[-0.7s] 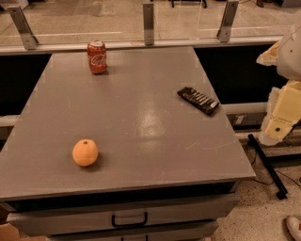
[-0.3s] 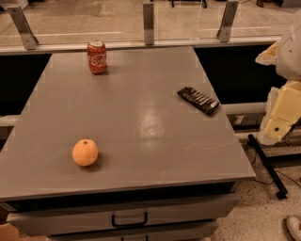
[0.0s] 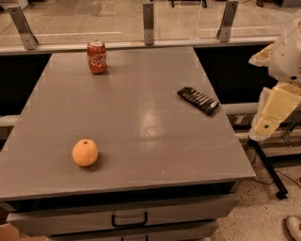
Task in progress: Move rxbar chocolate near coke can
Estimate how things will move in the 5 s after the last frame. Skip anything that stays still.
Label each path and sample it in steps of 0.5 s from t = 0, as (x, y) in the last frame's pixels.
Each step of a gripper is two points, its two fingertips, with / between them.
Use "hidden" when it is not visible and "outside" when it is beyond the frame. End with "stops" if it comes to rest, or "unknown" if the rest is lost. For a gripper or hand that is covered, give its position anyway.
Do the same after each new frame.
black rxbar chocolate bar: (198, 101) (198, 101) (198, 101) (198, 101) (198, 101) (198, 101) (199, 100) (194, 94) (189, 88) (168, 78) (146, 67)
robot gripper with yellow fingers: (254, 138)/(250, 61) (234, 125)/(238, 65) (219, 119)/(230, 70) (207, 116)/(221, 77) (198, 112)/(209, 84) (192, 108)/(201, 88) (194, 104)/(198, 92) (189, 97)/(192, 85) (184, 91)/(187, 79) (164, 82)/(166, 70) (142, 72)/(145, 59)

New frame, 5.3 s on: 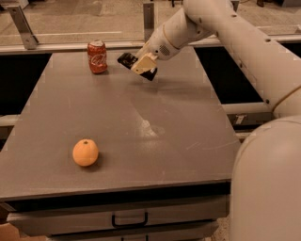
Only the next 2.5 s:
black rxbar chocolate bar: (137, 66) (127, 69) (119, 69) (118, 72) (118, 75) (118, 76)
robot gripper with yellow fingers: (134, 70)/(136, 58) (123, 73)/(126, 61) (115, 72)/(119, 61) (113, 74)/(117, 60) (116, 77)/(124, 52) (120, 79)/(131, 45)

